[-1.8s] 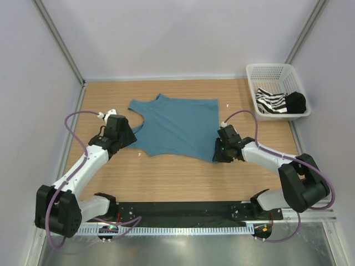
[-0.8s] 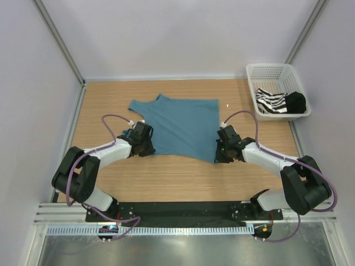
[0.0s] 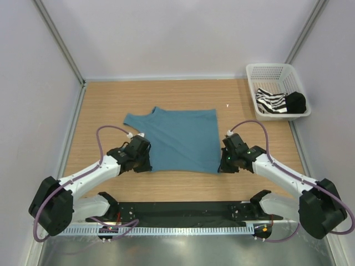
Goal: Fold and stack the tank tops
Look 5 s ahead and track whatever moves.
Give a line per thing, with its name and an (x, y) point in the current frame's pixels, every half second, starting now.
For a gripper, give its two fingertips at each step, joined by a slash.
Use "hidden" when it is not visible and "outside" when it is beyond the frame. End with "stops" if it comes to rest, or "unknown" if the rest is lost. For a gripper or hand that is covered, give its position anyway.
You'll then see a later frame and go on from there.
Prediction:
teal tank top: (177, 141) (177, 142) (175, 139) (174, 137) stops
robot's left gripper: (151, 169)/(151, 169) (152, 170)/(152, 170) (150, 157)/(150, 157) (151, 146)/(151, 146) (151, 140)/(152, 140) (151, 133)/(153, 133) (135, 130)/(149, 126) (122, 147)/(132, 139) (118, 143)/(127, 135) (118, 146)/(123, 141) (119, 146)/(119, 146)
robot's right gripper: (219, 171)/(219, 171) (220, 166)/(220, 166) (218, 153)/(218, 153) (221, 143)/(221, 143) (219, 135)/(219, 135) (217, 132)/(217, 133) (217, 132)/(227, 135) (216, 147)/(224, 149) (218, 149)/(218, 149) stops

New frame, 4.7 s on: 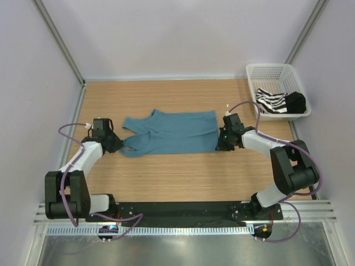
teal tank top: (175, 133) (173, 135) (175, 137) (177, 140) (182, 143) stops
robot's left gripper: (121, 146)/(122, 145) (112, 141)/(112, 141) (110, 143)/(113, 140) (102, 146)/(116, 133) (113, 138)/(127, 125) (131, 128)/(140, 121) (139, 127)/(139, 127) (130, 132)/(134, 130) (133, 120)/(143, 115) (158, 117)/(166, 115) (165, 118)/(166, 118)
robot's right gripper: (217, 149)/(217, 149) (217, 152)/(217, 152) (217, 157)/(217, 157) (220, 160)/(220, 160) (225, 165)/(227, 166) (228, 139)/(234, 142) (223, 133)/(229, 135) (225, 131)/(230, 133) (223, 124)/(228, 125) (223, 125)/(223, 125) (222, 123)/(222, 123)

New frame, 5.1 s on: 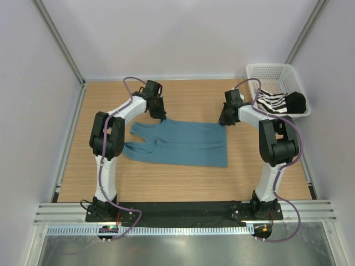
robot's left gripper: (165, 118)/(166, 118) (166, 118)/(166, 118) (161, 116)/(161, 116) (158, 122)/(158, 122) (158, 127)/(158, 127) (156, 141)/(156, 141) (153, 160)/(153, 160) (153, 140)/(164, 137) (158, 140)/(163, 139) (162, 137)/(162, 137) (159, 141)/(159, 141)
robot's right gripper: (221, 123)/(221, 123) (221, 121)/(221, 121) (221, 118)/(221, 118) (223, 122)/(223, 122) (224, 128)/(224, 128) (226, 140)/(226, 140) (226, 151)/(226, 151) stops

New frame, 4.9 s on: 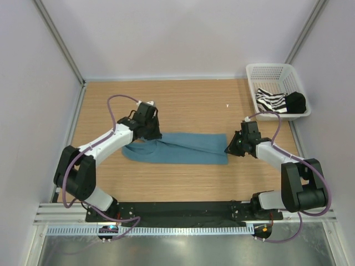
teal tank top: (178, 147) (178, 148) (179, 148) (179, 148) (177, 149) (176, 150) (176, 150) (171, 144) (171, 142) (172, 141) (174, 140)
robot's left gripper: (161, 137)/(161, 137) (156, 158)/(156, 158) (159, 152)/(159, 152) (156, 151)/(158, 151) (144, 142)/(151, 140) (135, 129)/(147, 123) (136, 132)/(142, 129) (142, 115)/(143, 115) (140, 107)/(149, 99) (129, 120)/(141, 108) (144, 123)/(145, 122)
robot's right gripper: (226, 151)/(226, 151) (226, 151)/(226, 151) (226, 151)/(230, 153) (222, 148)/(228, 150) (225, 156)/(226, 156) (224, 157)/(225, 157) (224, 158)/(225, 158) (214, 165)/(215, 166) (204, 170)/(212, 170) (207, 152)/(216, 152) (206, 162)/(209, 161)

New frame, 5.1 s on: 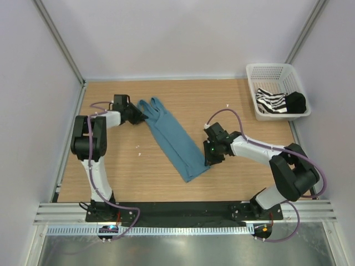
robot's left gripper: (146, 119)/(147, 117) (162, 107)/(170, 98) (150, 126)/(161, 119) (154, 159)/(163, 156) (160, 169)/(165, 167) (163, 173)/(168, 172) (164, 176)/(172, 175) (171, 177)/(174, 177) (174, 178)/(174, 178) (174, 179)/(174, 179) (169, 180)/(175, 179)
robot's right gripper: (205, 165)/(208, 164) (192, 177)/(201, 175) (192, 150)/(199, 149) (176, 128)/(184, 128) (169, 126)/(176, 125) (176, 127)/(176, 127) (179, 124)/(179, 124) (181, 122)/(181, 122) (182, 115)/(182, 115) (180, 115)/(181, 115) (177, 115)/(183, 115)

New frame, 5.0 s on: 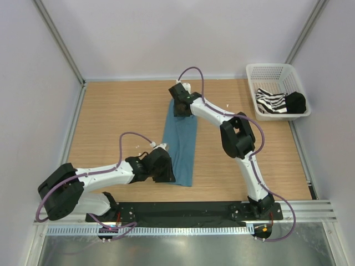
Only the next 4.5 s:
teal tank top: (179, 142) (179, 142) (179, 142) (180, 141) (181, 141) (181, 141) (181, 141) (181, 142) (181, 143) (182, 135)
robot's left gripper: (170, 180)/(175, 180) (163, 172)/(174, 172) (157, 175)/(166, 174) (164, 179)/(165, 179) (168, 181)/(169, 181) (161, 179)/(167, 178) (157, 180)/(166, 179) (166, 180)/(166, 180) (168, 178)/(168, 178) (169, 157)/(169, 157)
robot's right gripper: (177, 115)/(182, 115) (186, 111)/(194, 111) (190, 117)/(197, 118) (191, 114)/(196, 115) (194, 118)/(204, 120) (195, 164)/(204, 163) (193, 178)/(200, 177) (196, 182)/(196, 182) (198, 179)/(198, 179) (202, 151)/(202, 151)

